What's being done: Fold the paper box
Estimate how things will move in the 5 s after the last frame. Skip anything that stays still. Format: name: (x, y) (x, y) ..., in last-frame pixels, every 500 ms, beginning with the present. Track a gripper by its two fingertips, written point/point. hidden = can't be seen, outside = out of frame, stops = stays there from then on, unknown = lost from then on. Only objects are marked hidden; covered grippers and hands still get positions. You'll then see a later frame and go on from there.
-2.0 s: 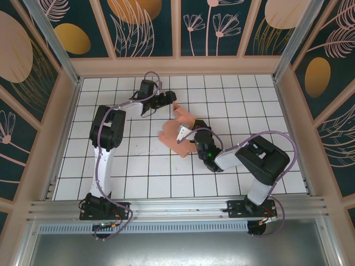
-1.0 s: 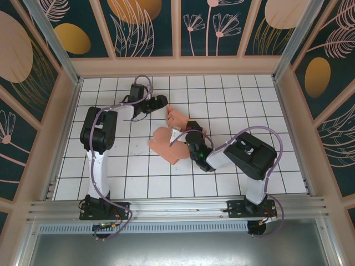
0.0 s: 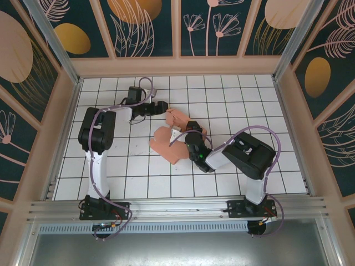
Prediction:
robot's left gripper: (160, 110)/(169, 108) (151, 115)/(163, 113) (155, 111)/(166, 114) (156, 112)/(168, 115) (158, 114)/(165, 116) (161, 121)/(161, 121) (154, 117)/(166, 122) (158, 110)/(165, 113) (161, 113)/(163, 113) (160, 119)/(160, 119) (159, 118)/(165, 120)

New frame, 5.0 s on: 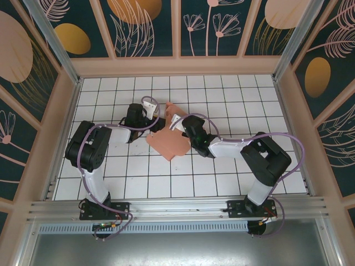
robot's left gripper: (159, 118)/(165, 120) (162, 111)/(167, 113) (165, 110)/(165, 110) (162, 112)/(162, 112) (161, 115)/(161, 115) (160, 118)/(160, 118) (161, 120)/(161, 120) (163, 118)/(165, 118) (157, 117)/(162, 119) (149, 106)/(155, 106) (157, 108)/(162, 109)

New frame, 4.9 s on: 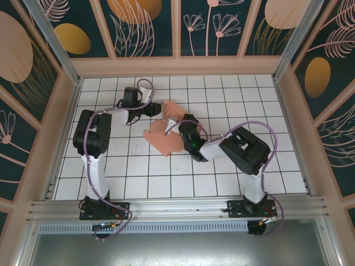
pink paper box: (171, 129) (170, 129) (170, 128) (170, 128) (170, 127) (171, 127) (174, 126) (177, 129) (181, 138) (183, 142) (182, 141)
robot's left gripper: (156, 106)/(161, 108) (158, 113)/(163, 115) (160, 114)/(164, 116) (162, 112)/(166, 114) (165, 112)/(169, 114) (167, 112)/(169, 113) (170, 112)/(170, 112) (170, 115)/(170, 115) (173, 124)/(173, 124) stops
robot's right gripper: (188, 114)/(188, 114) (187, 114)/(187, 114) (187, 114)/(187, 114) (187, 113)/(187, 113) (187, 113)/(187, 113) (187, 113)/(187, 112) (182, 118)/(186, 110) (175, 111)/(189, 101) (186, 102)/(198, 101) (178, 117)/(186, 117) (177, 117)/(183, 117)

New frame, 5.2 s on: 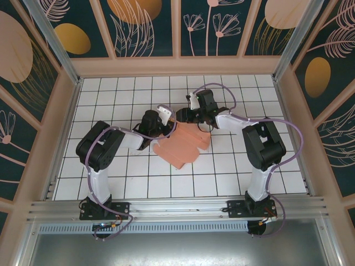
pink paper box: (182, 141) (181, 141) (183, 141) (186, 142) (183, 141) (182, 139) (187, 129) (187, 121) (186, 112) stops
robot's left gripper: (174, 121)/(176, 123) (176, 123)/(177, 123) (178, 124)/(178, 124) (183, 123)/(183, 123) (185, 120)/(185, 120) (183, 120)/(183, 120) (176, 111)/(176, 111) (174, 103)/(174, 103) (174, 103)/(174, 103) (171, 104)/(171, 104) (170, 105)/(170, 105)
robot's right gripper: (177, 117)/(183, 117) (178, 118)/(184, 118) (180, 119)/(189, 119) (202, 107)/(210, 109) (189, 119)/(194, 120) (187, 119)/(192, 119) (215, 110)/(222, 112) (215, 109)/(219, 110) (199, 107)/(201, 108) stops

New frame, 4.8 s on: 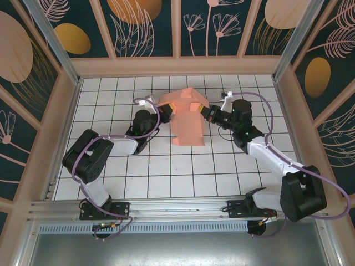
pink paper box: (186, 114) (181, 114) (178, 115) (176, 116) (175, 117) (175, 118) (174, 118) (173, 117) (179, 119) (183, 120) (183, 120)
robot's left gripper: (170, 105)/(170, 105) (165, 104)/(165, 104) (158, 104)/(158, 104) (155, 106)/(156, 106) (155, 107)/(156, 107) (155, 107)/(155, 107) (153, 108)/(154, 108) (153, 107)/(154, 107) (162, 107)/(162, 107) (169, 105)/(169, 105) (169, 105)/(170, 105)
robot's right gripper: (200, 108)/(200, 108) (206, 100)/(215, 101) (182, 93)/(191, 93) (177, 95)/(183, 96) (178, 97)/(183, 97) (178, 97)/(185, 98) (178, 99)/(182, 99) (184, 96)/(192, 96) (210, 95)/(217, 93) (196, 111)/(200, 107) (191, 114)/(195, 109)

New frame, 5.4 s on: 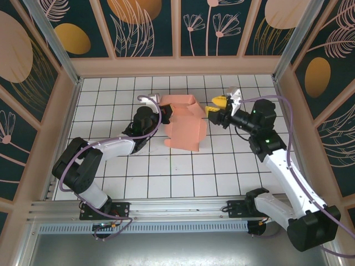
pink paper box: (184, 120) (183, 122) (185, 119) (186, 117) (187, 116) (187, 117) (188, 117) (188, 116) (185, 114) (183, 113) (181, 111)
robot's left gripper: (170, 105)/(170, 105) (171, 106)/(171, 106) (169, 106)/(169, 106) (168, 108)/(168, 108) (168, 109)/(168, 109) (168, 109)/(168, 109) (170, 109)/(170, 109) (170, 107)/(170, 107) (171, 107)/(171, 107) (166, 103)/(166, 102) (160, 106)/(160, 105)
robot's right gripper: (205, 108)/(212, 101) (192, 113)/(197, 108) (190, 107)/(196, 102) (193, 101)/(195, 100) (196, 98)/(196, 98) (197, 97)/(200, 96) (201, 97)/(202, 97) (187, 101)/(200, 95) (201, 107)/(215, 100) (201, 107)/(215, 101) (199, 100)/(213, 95)

